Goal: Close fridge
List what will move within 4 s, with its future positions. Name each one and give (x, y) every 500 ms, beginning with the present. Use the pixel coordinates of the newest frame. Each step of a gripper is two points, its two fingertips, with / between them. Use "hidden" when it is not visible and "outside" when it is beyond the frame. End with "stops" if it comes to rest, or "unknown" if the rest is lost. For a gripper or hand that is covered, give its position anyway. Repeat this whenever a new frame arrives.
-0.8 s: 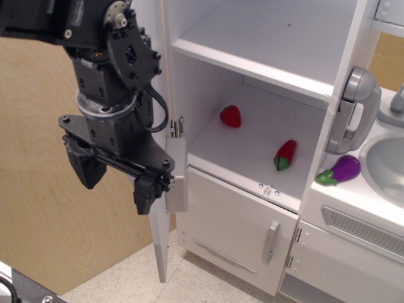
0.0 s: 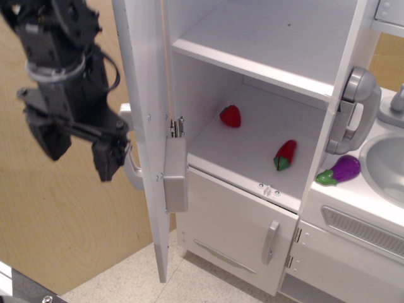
white fridge door with dispenser: (150, 117) (150, 117) (167, 121) (211, 112) (245, 100) (254, 98) (255, 97) stops
black robot gripper: (55, 160)/(106, 181) (53, 106)/(104, 120) (73, 74)/(123, 83) (126, 69)/(175, 78) (166, 59)/(212, 66) (175, 52)/(221, 59) (179, 49)/(224, 54) (174, 57)/(219, 63) (171, 62)/(216, 68)

